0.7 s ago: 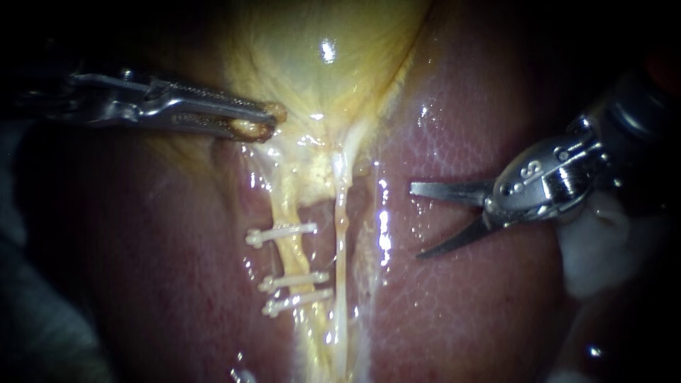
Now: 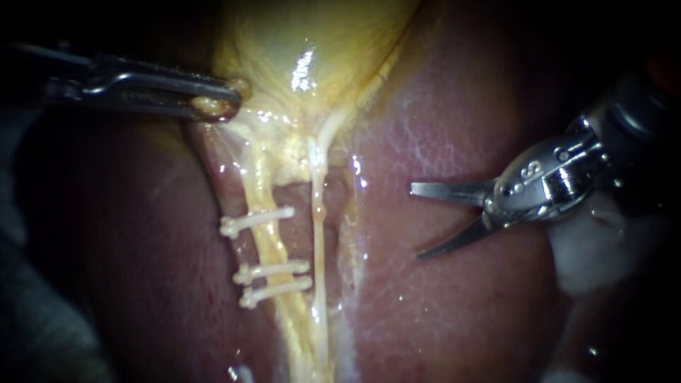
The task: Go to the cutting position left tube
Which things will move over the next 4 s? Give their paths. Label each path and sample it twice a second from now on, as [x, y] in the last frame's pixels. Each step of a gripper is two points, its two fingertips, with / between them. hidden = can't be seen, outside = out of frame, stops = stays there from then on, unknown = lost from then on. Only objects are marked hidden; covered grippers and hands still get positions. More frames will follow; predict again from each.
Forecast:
yellowish tube with white clips: [273, 252] [265, 248] [264, 248] [265, 249] [265, 249] [265, 249] [264, 249] [261, 249] [259, 249]
left gripper: [249, 88]/[235, 110] [237, 79]/[223, 102] stops
right gripper: [411, 188]/[416, 256] [392, 193]/[398, 261] [343, 207]/[345, 274] [296, 220]/[294, 283] [286, 216]/[281, 273] [266, 223]/[253, 275] [232, 232]/[233, 282] [199, 237]/[214, 286] [189, 238]/[205, 287]

